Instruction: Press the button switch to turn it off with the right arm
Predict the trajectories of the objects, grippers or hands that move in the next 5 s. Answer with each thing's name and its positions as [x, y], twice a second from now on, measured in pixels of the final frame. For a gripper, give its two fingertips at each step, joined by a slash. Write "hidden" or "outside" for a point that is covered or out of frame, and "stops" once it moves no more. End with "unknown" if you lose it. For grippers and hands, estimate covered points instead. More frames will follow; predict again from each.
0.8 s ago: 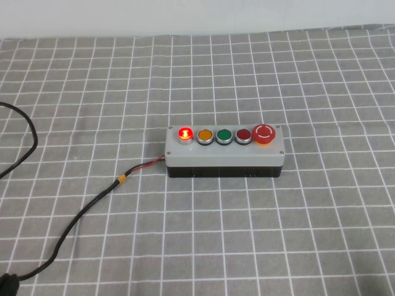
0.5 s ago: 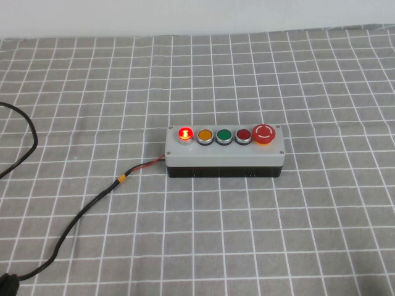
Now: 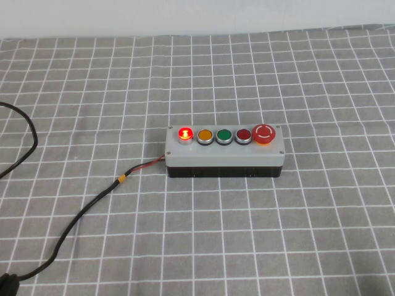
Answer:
right gripper: outside outside outside outside [389, 96]/[390, 83] [305, 75]/[304, 63] [221, 109]/[217, 99] [170, 134]/[165, 126] [169, 143]/[164, 135] [167, 144]/[162, 136] [179, 108]/[174, 100]

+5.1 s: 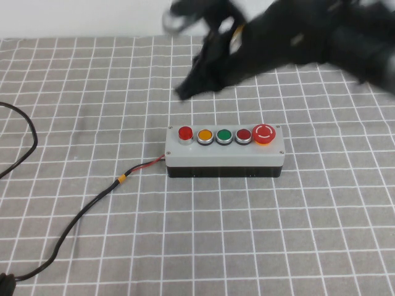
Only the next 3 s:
right gripper: [181, 99]/[177, 91] [287, 111]/[284, 100] outside outside outside outside outside

